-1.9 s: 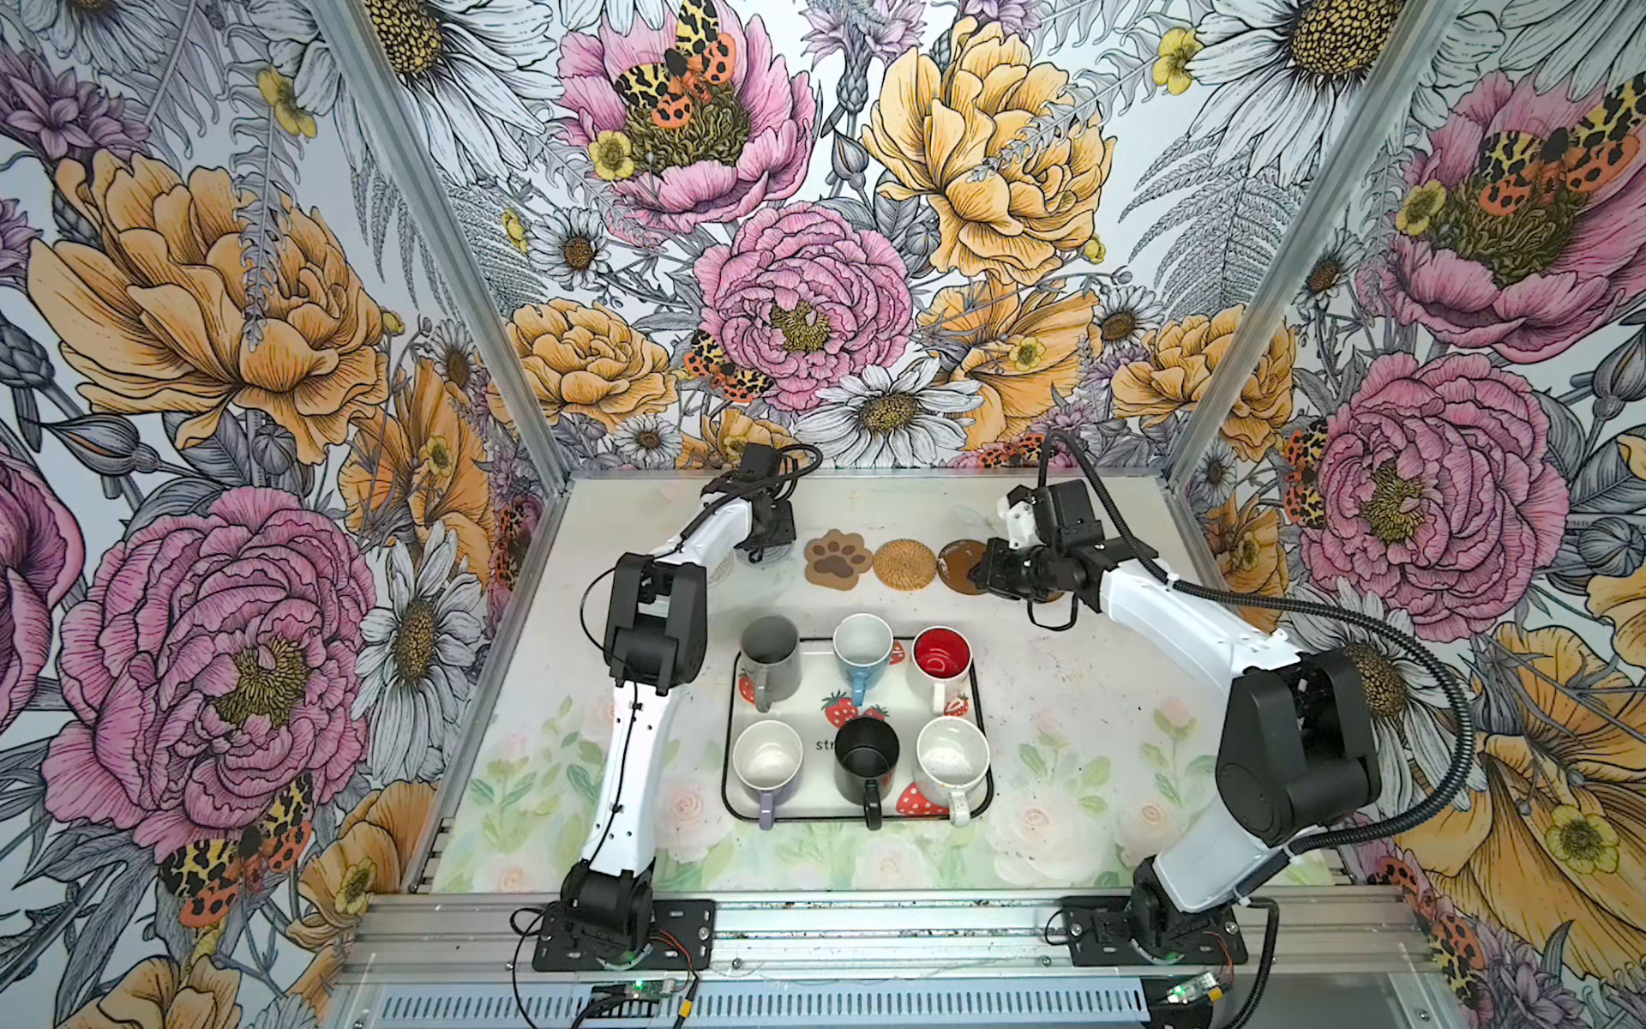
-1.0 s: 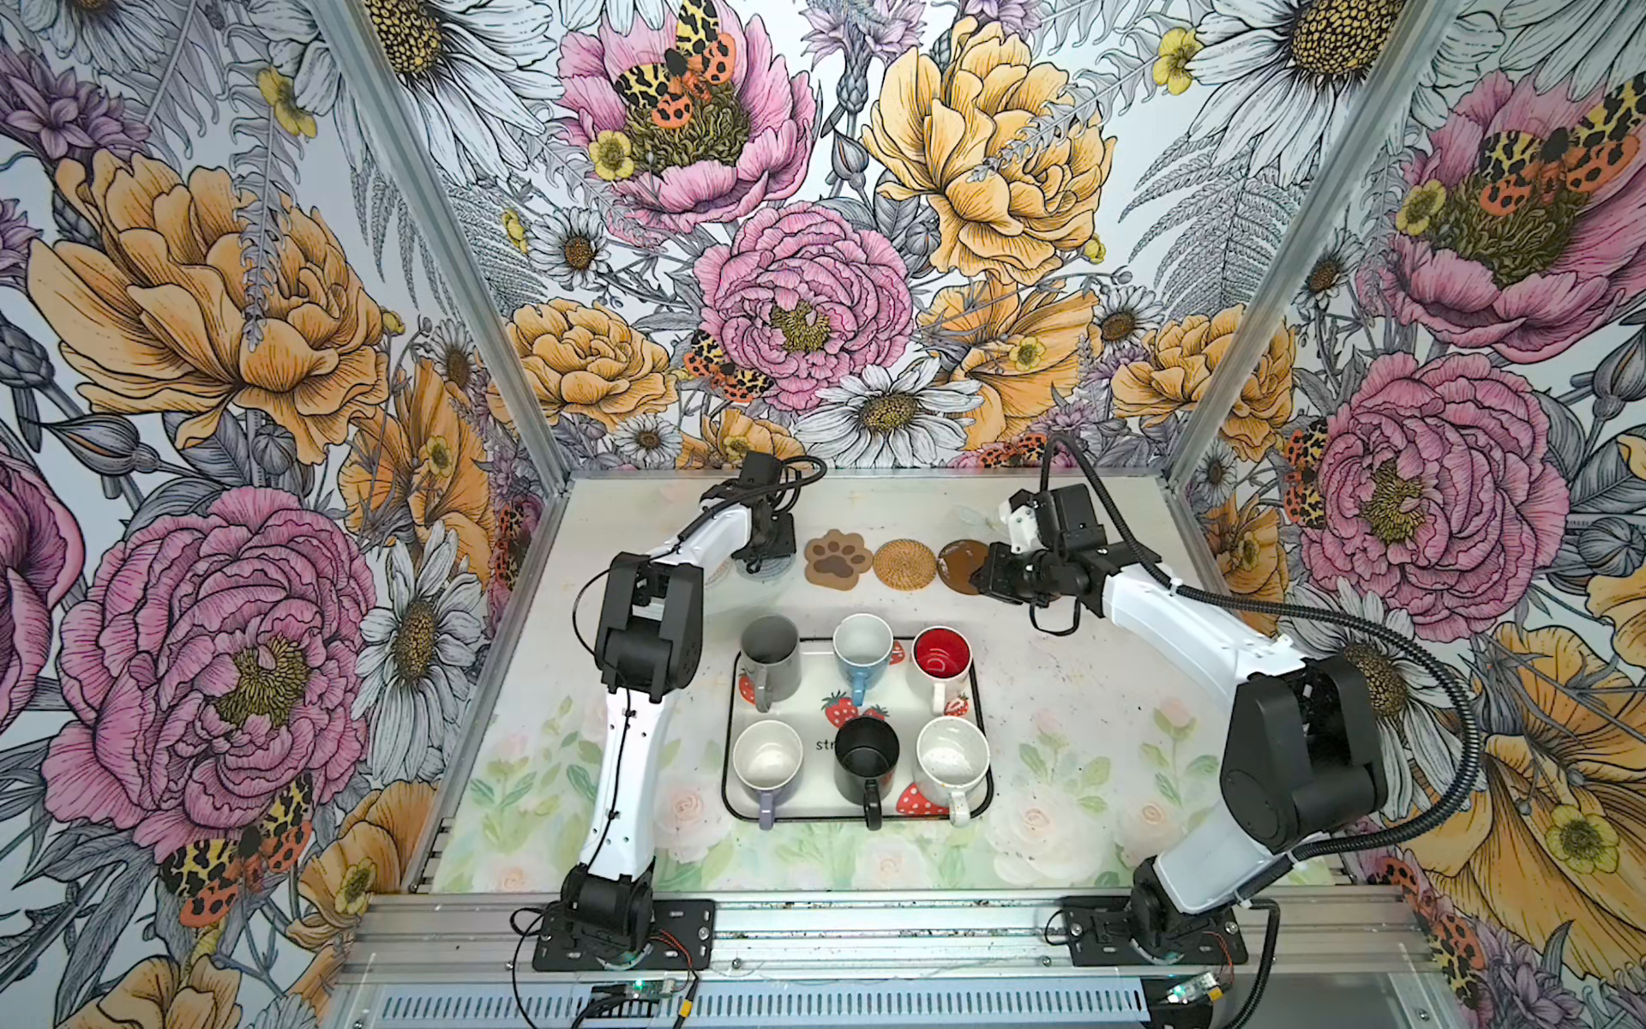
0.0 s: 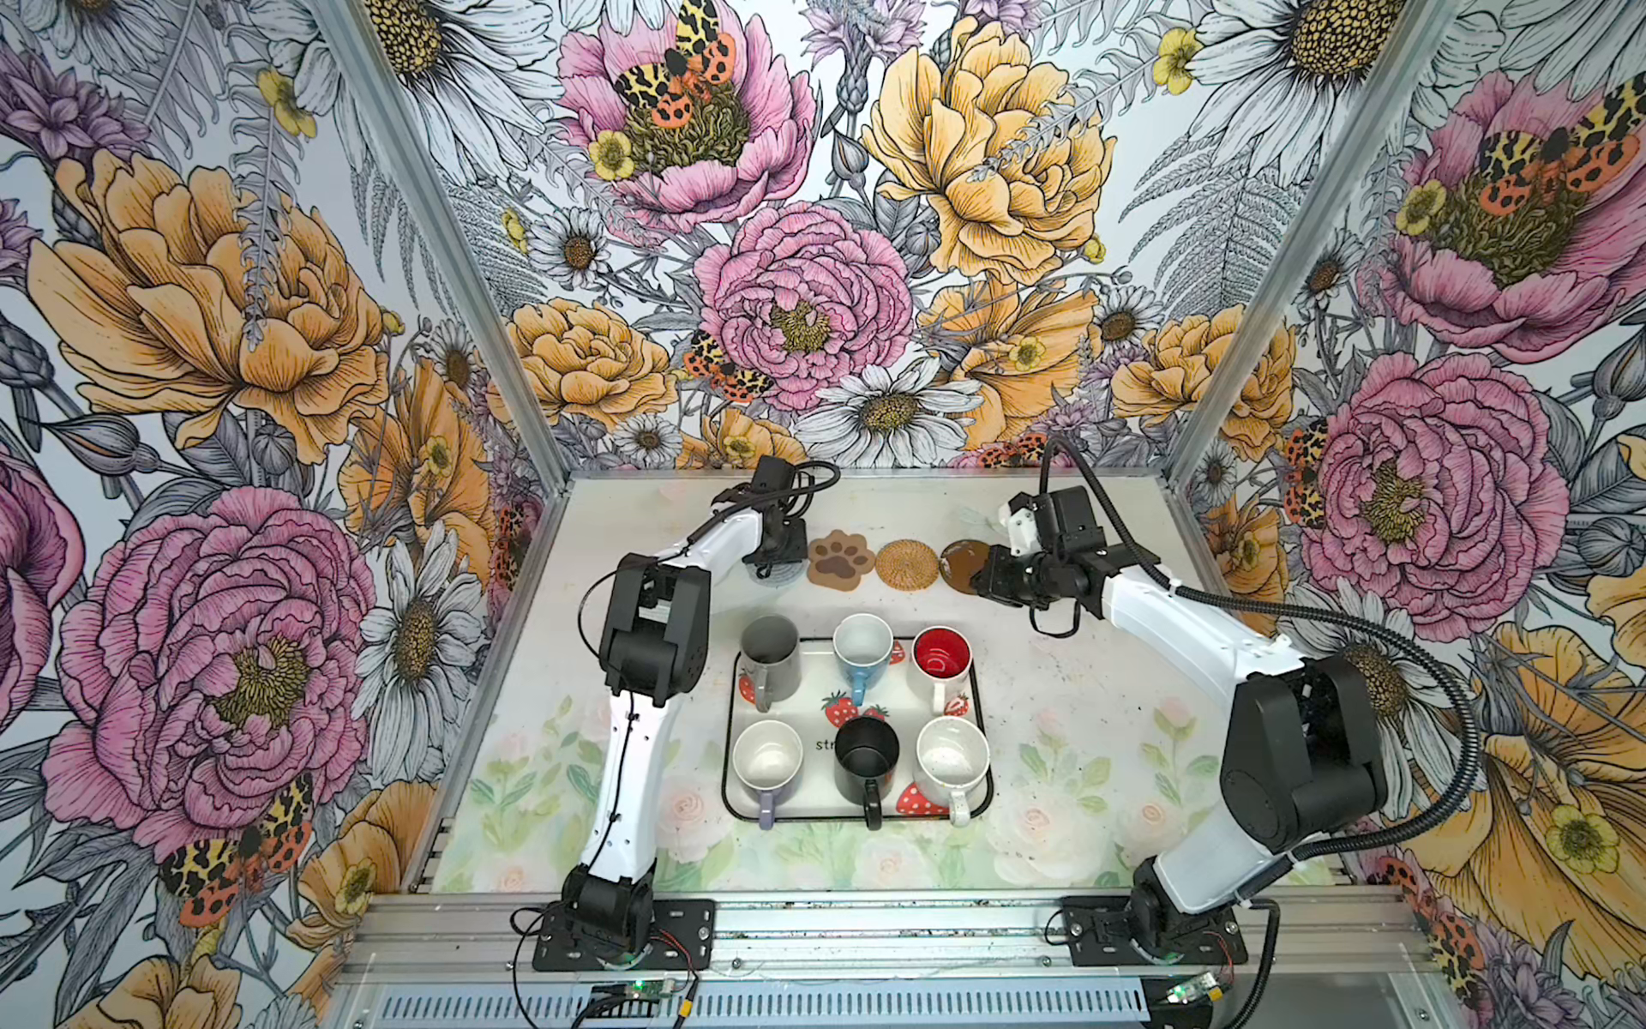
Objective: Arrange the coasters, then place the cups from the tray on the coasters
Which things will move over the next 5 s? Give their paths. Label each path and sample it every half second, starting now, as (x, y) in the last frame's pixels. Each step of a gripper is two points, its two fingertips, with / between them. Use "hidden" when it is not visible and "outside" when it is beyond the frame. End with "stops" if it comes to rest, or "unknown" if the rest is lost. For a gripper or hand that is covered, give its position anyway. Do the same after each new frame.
left gripper: (759, 576)/(769, 576) (759, 579)/(769, 579) (756, 582)/(766, 582) (740, 584)/(752, 584) (727, 586)/(740, 586) (726, 582)/(738, 582) (724, 578)/(736, 578) (712, 573)/(724, 573) (693, 569)/(706, 569) stops

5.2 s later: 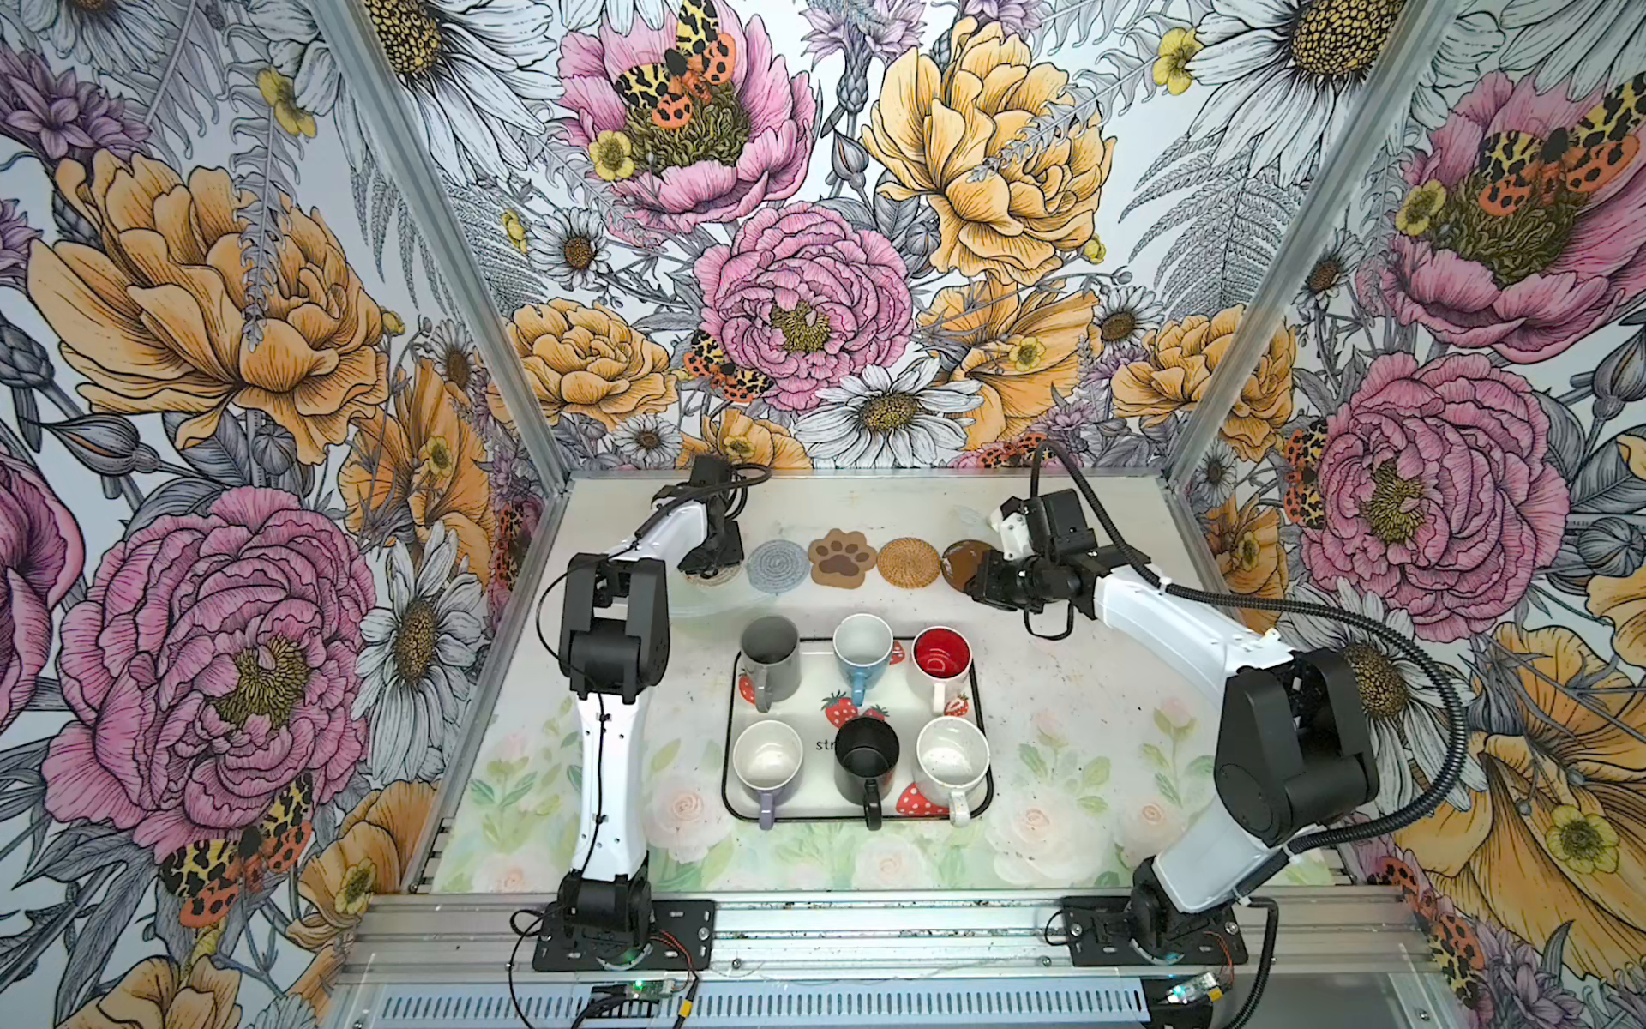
left gripper: (700, 574)/(712, 574) (704, 576)/(717, 576) (705, 576)/(717, 576) (700, 574)/(715, 574) (714, 550)/(739, 547) (731, 544)/(761, 539) (750, 564)/(777, 559) stops
right gripper: (970, 584)/(975, 594) (967, 586)/(972, 597) (967, 587)/(972, 597) (967, 587)/(972, 597) (970, 588)/(979, 602) (963, 609)/(974, 626) (943, 652)/(955, 672) (934, 677)/(949, 695) (931, 692)/(949, 707) stops

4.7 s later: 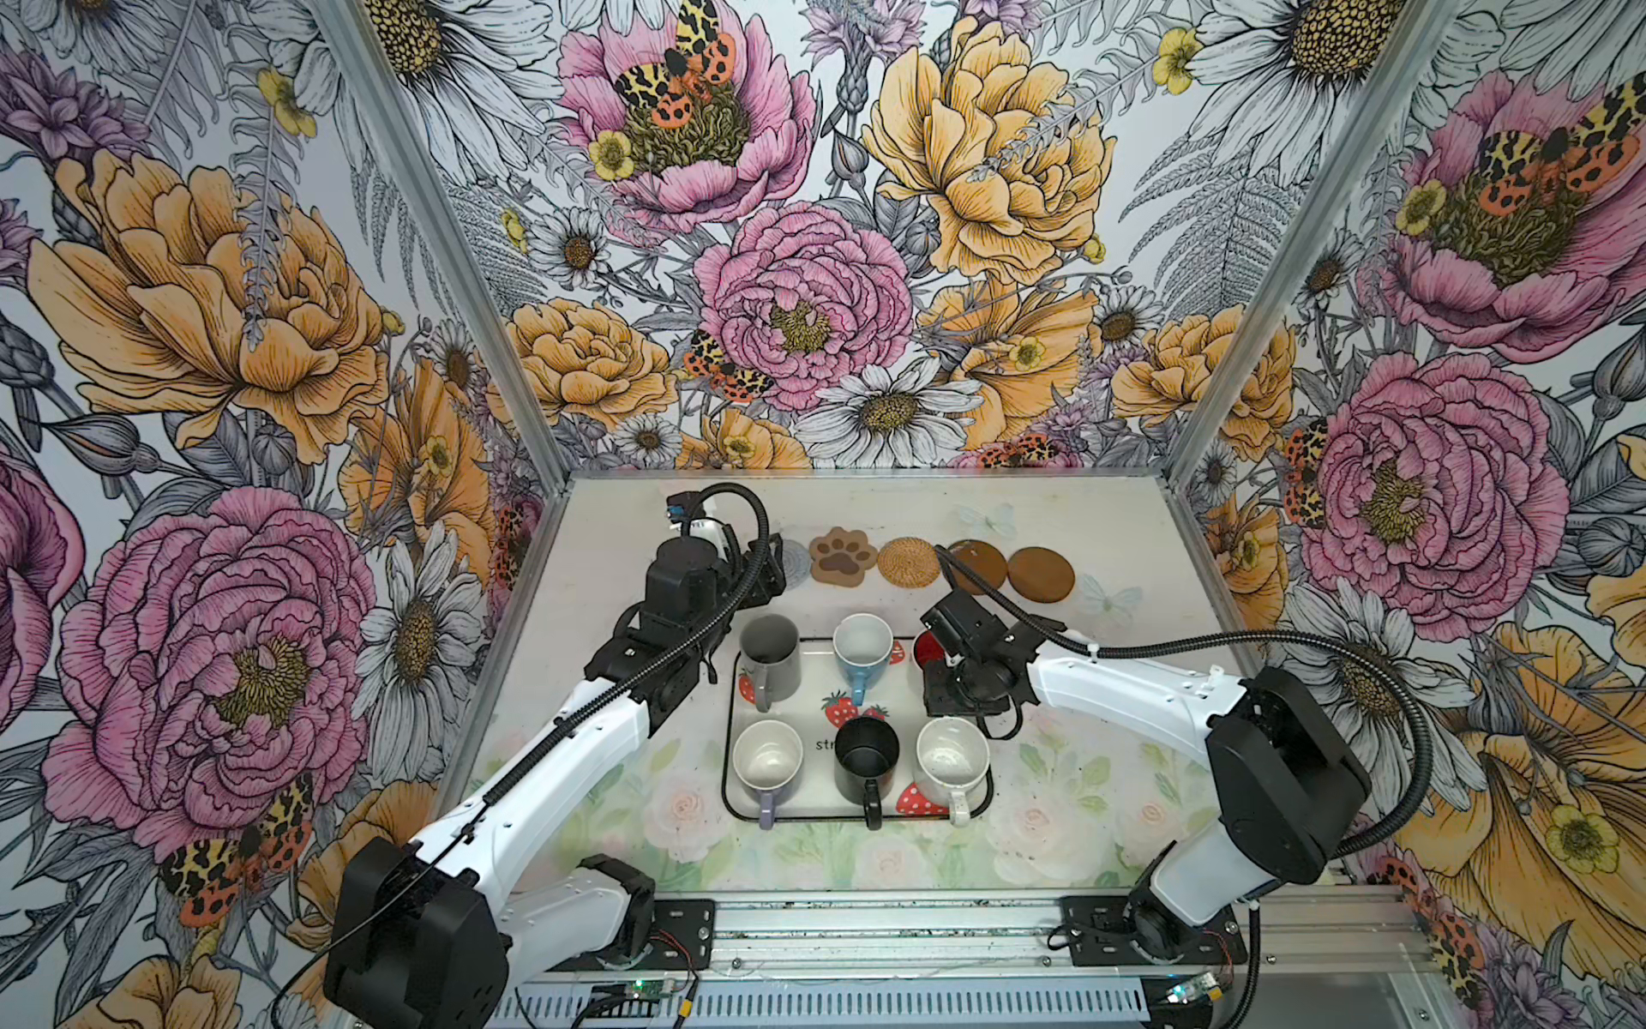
white cup with red interior: (939, 664) (939, 661) (940, 659) (941, 651) (944, 635) (970, 605) (1013, 571) (1045, 551) stops
right gripper: (926, 700)/(949, 705) (929, 700)/(944, 702) (930, 698)/(944, 701) (932, 691)/(945, 694) (936, 679)/(949, 682) (964, 648)/(977, 651) (1006, 610)/(1019, 612) (1037, 579)/(1050, 581) stops

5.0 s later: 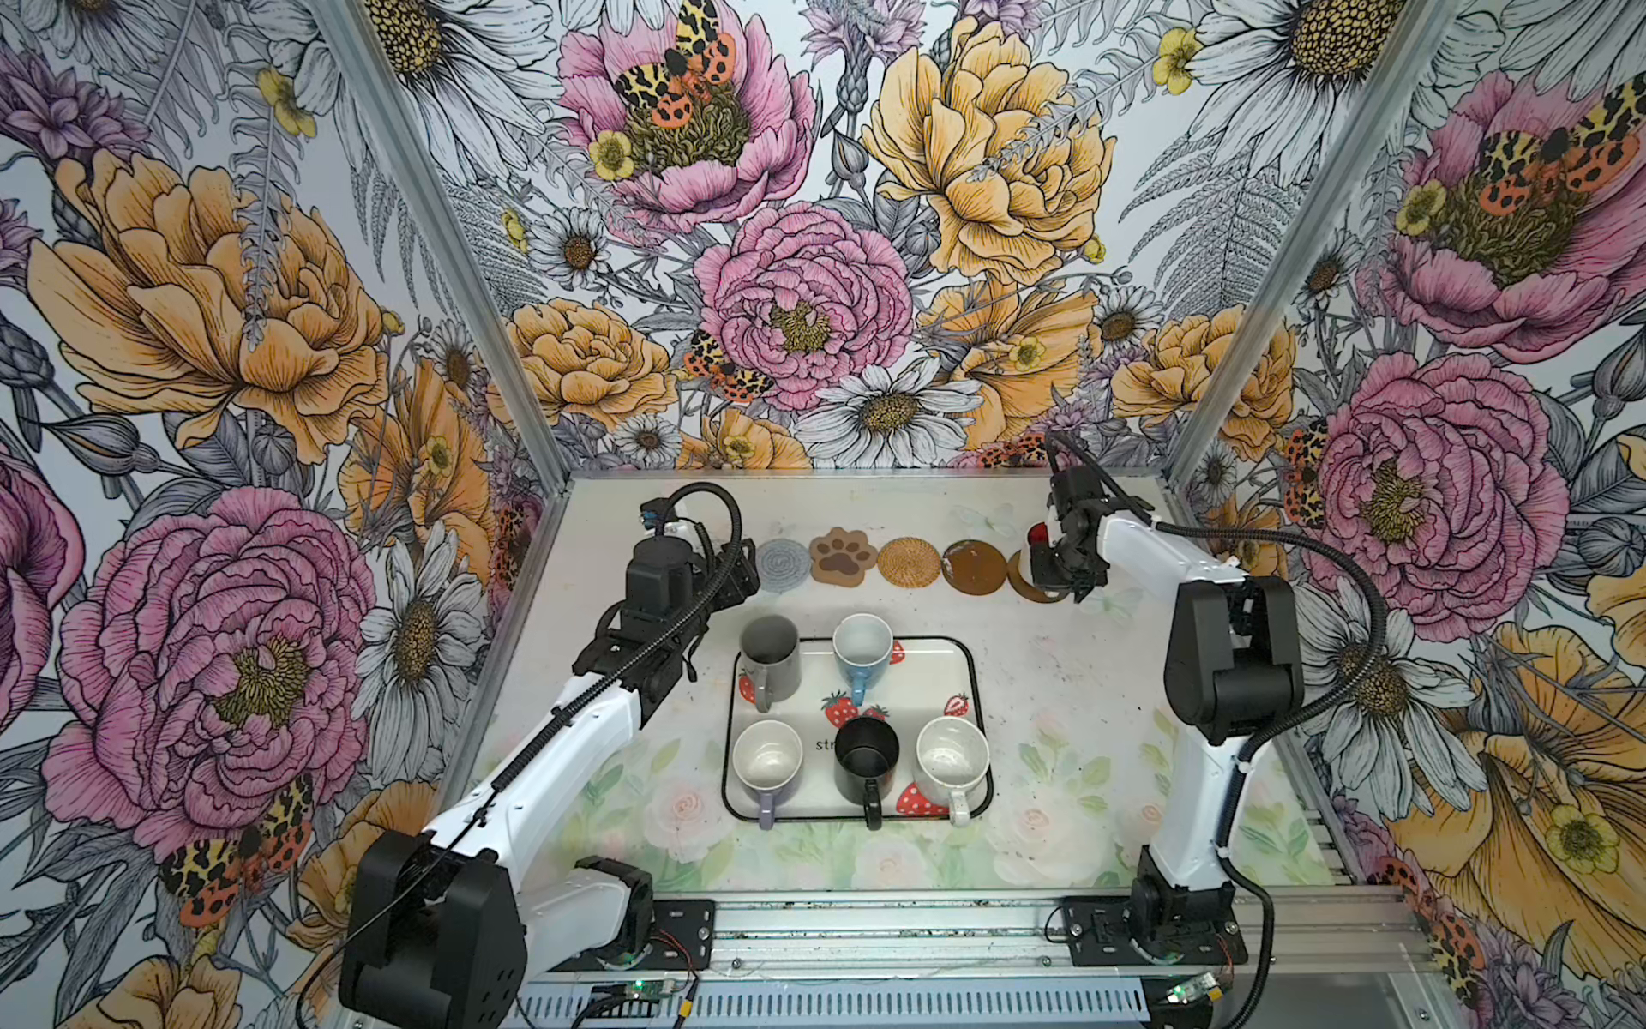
left gripper: (728, 574)/(754, 569) (728, 574)/(754, 569) (728, 574)/(754, 569) (728, 574)/(754, 569) (726, 574)/(752, 569) (725, 575)/(751, 570) (735, 582)/(761, 577) (744, 598)/(772, 593) (744, 635)/(774, 632) (742, 672)/(776, 670) (745, 695)/(781, 694)
right gripper: (1039, 576)/(1052, 579) (1039, 576)/(1052, 579) (1039, 576)/(1052, 579) (1036, 576)/(1054, 581) (1040, 572)/(1062, 581) (1037, 547)/(1060, 559) (1017, 515)/(1034, 536) (1011, 524)/(1024, 551) (1017, 531)/(1030, 562) stops

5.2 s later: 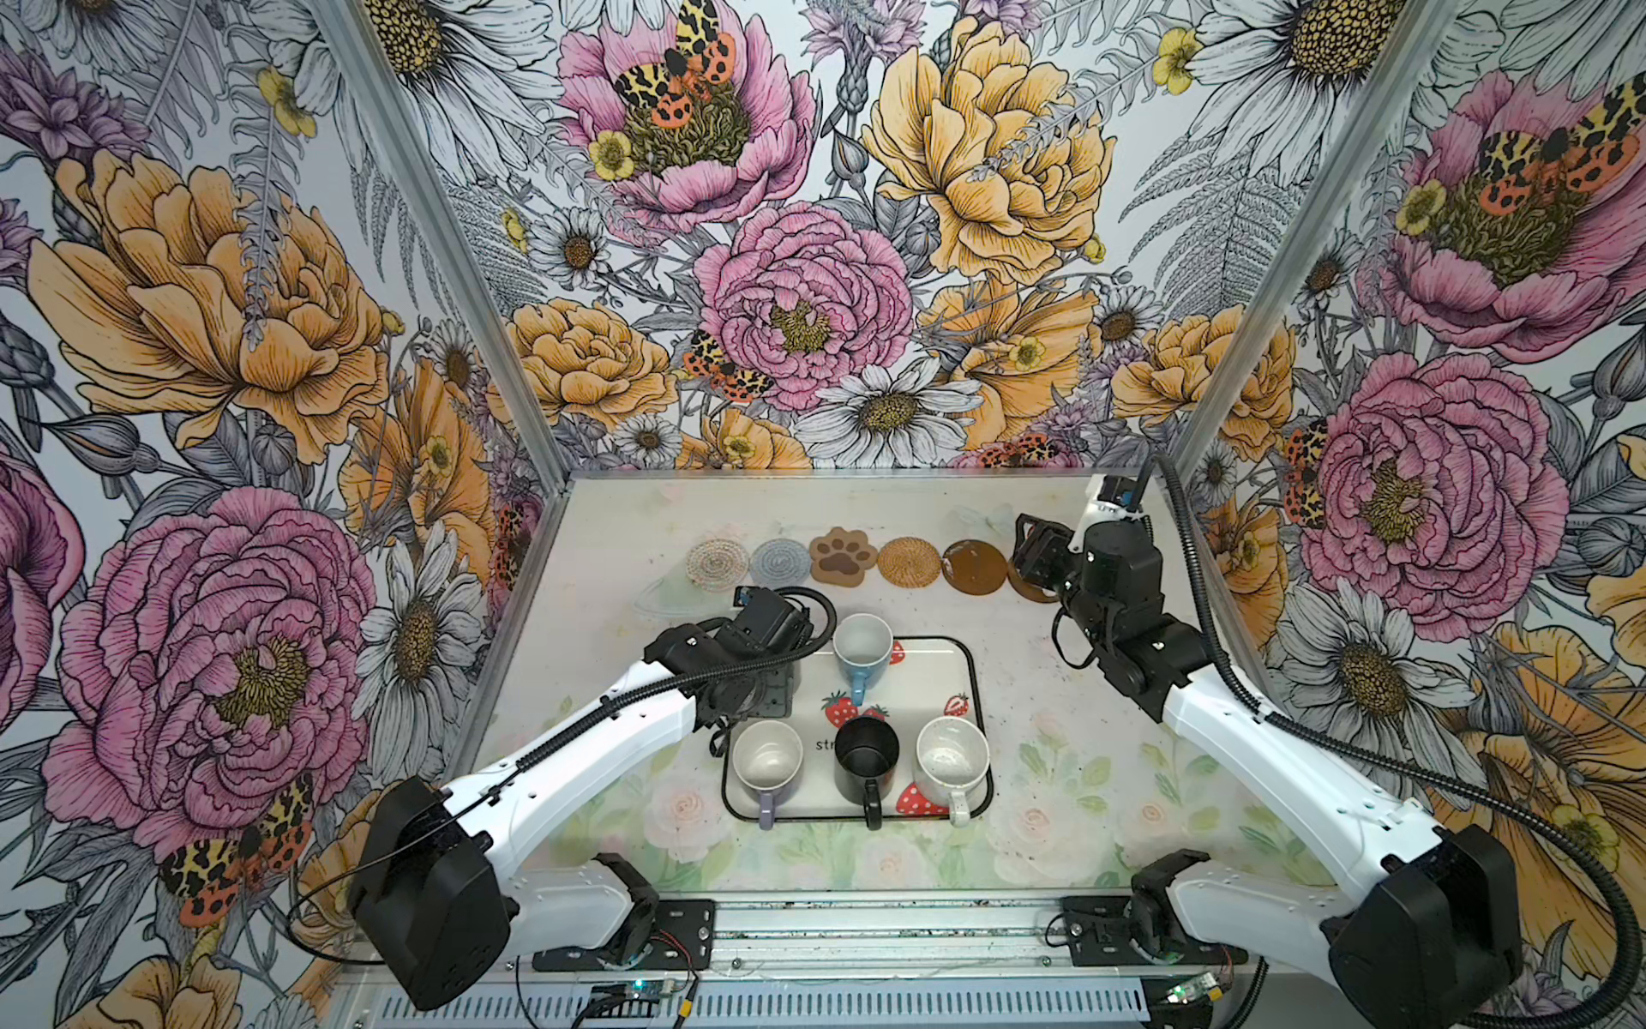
grey cup: (769, 656) hidden hidden hidden hidden hidden hidden (768, 640) (764, 620) (752, 585) (741, 551)
left gripper: (748, 700)/(784, 700) (754, 700)/(790, 700) (754, 700)/(785, 700) (752, 704)/(776, 704) (759, 702)/(774, 702) (761, 702)/(774, 702) (759, 700)/(772, 700) (755, 690)/(768, 690) (754, 671)/(766, 671) (741, 628)/(754, 628) (728, 584)/(741, 584)

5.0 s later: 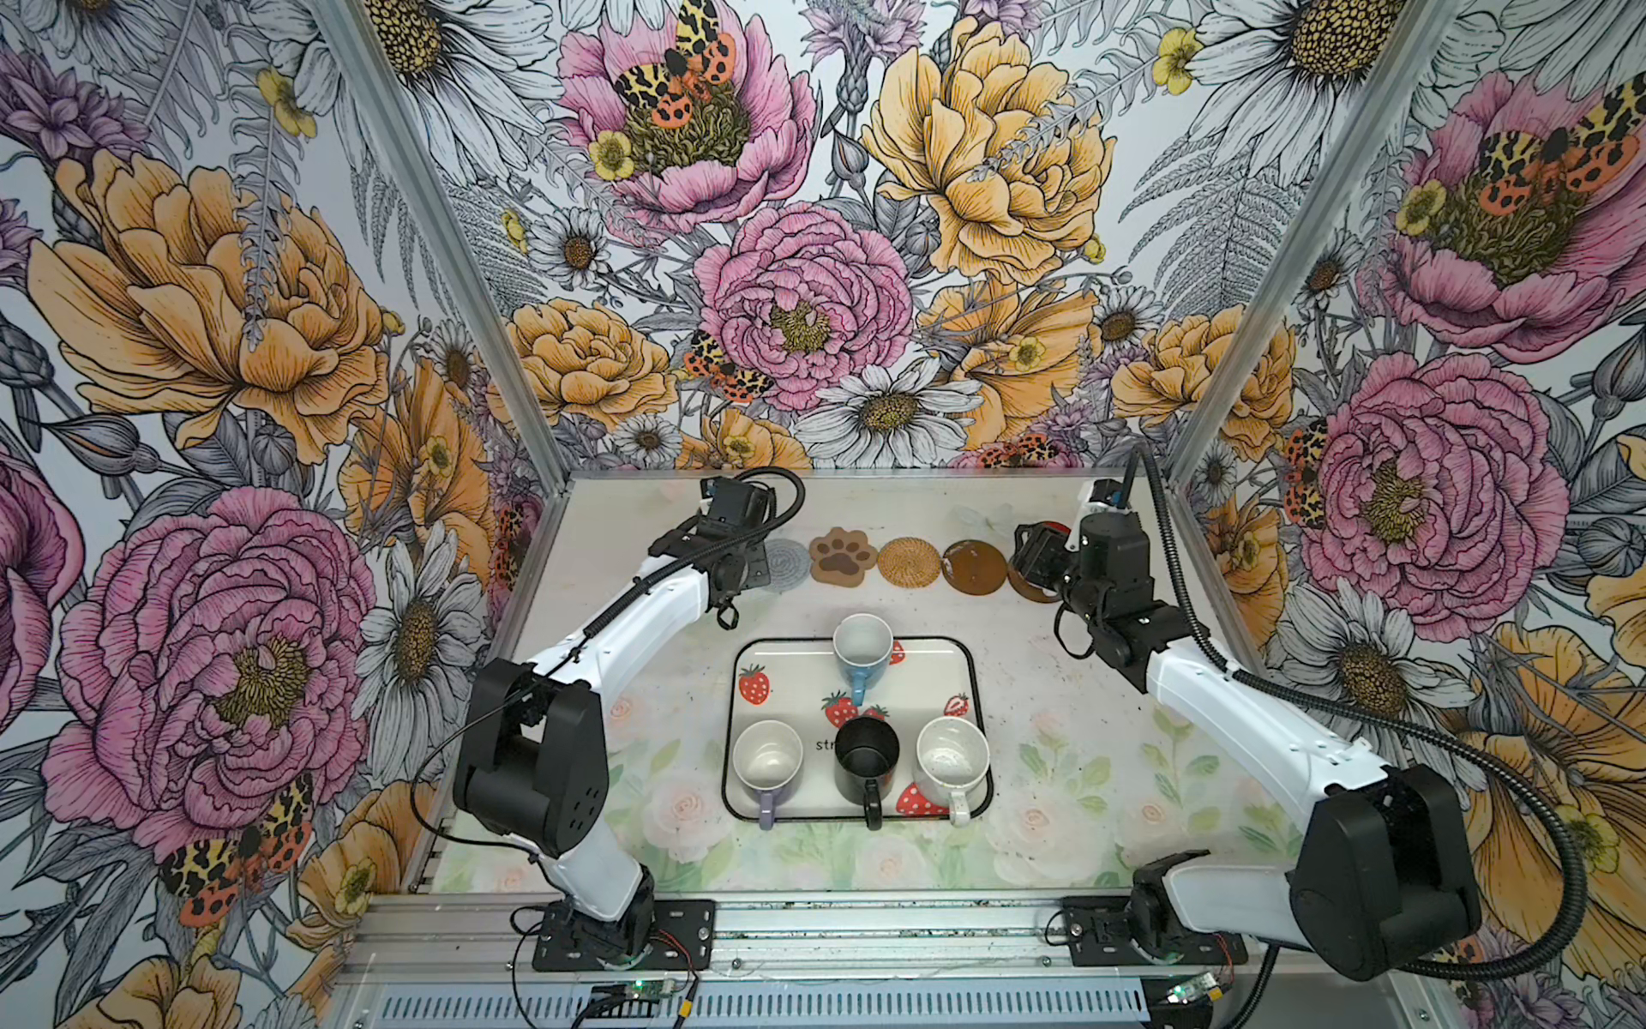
left gripper: (728, 584)/(741, 584) (715, 566)/(728, 566) (707, 566)/(720, 566) (710, 576)/(723, 576) (709, 577)/(722, 577) (708, 578)/(721, 578) (707, 579)/(721, 579) (705, 581)/(722, 581) (700, 580)/(724, 580) (693, 575)/(722, 575) (684, 569)/(715, 569)

